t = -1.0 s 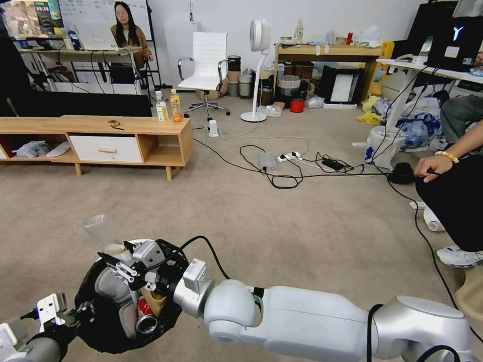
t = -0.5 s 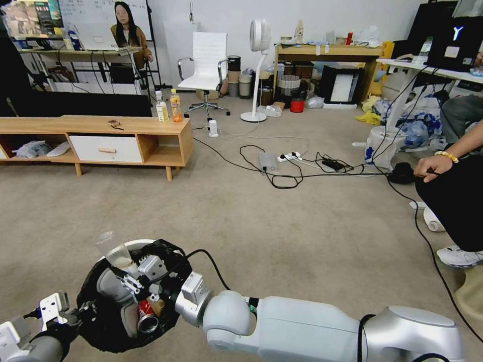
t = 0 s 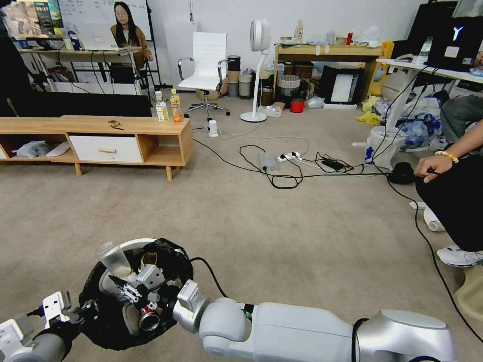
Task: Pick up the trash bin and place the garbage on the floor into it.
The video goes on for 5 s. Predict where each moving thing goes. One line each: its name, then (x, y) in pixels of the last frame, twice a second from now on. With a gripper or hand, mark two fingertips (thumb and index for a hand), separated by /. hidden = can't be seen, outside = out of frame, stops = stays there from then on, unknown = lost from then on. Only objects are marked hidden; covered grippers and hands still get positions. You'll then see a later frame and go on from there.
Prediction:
trash bin with black liner: (136, 294) (136, 294) (137, 294) (137, 294) (136, 294) (134, 296) (130, 299) (131, 299) (132, 300) (139, 301) (145, 301)
clear plastic bottle: (121, 269) (125, 276) (129, 283) (133, 289) (136, 293) (135, 295) (131, 296) (131, 296) (132, 297) (139, 297) (145, 298)
robot's left gripper: (98, 296)/(99, 296) (99, 295)/(100, 295) (99, 295)/(100, 295) (99, 295)/(100, 295) (99, 296)/(99, 296) (98, 298)/(99, 297) (91, 301)/(92, 300) (88, 303)/(89, 302) (88, 302)/(89, 301) (103, 299)/(103, 298) (104, 306)/(105, 306)
robot's right gripper: (122, 269)/(113, 279) (125, 280)/(115, 289) (133, 282)/(124, 292) (140, 274)/(117, 298) (144, 258)/(111, 289) (151, 219)/(114, 245) (222, 158)/(187, 166) (340, 141)/(302, 138) (387, 173)/(343, 170) (406, 216)/(357, 214) (405, 223)/(355, 221)

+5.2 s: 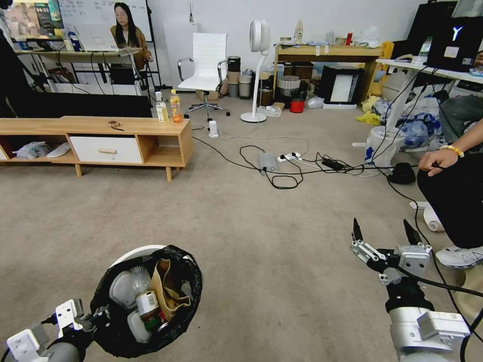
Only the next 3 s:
human hand with bracelet: (429, 174)/(421, 168) (429, 174)/(421, 168) (433, 179)/(425, 172) (439, 186)/(430, 179) (452, 197)/(443, 190) (468, 209)/(460, 203) (478, 216)/(471, 211)
robot's right gripper: (405, 225)/(356, 223) (379, 246)/(333, 246) (382, 246)/(335, 245) (390, 244)/(342, 242) stops

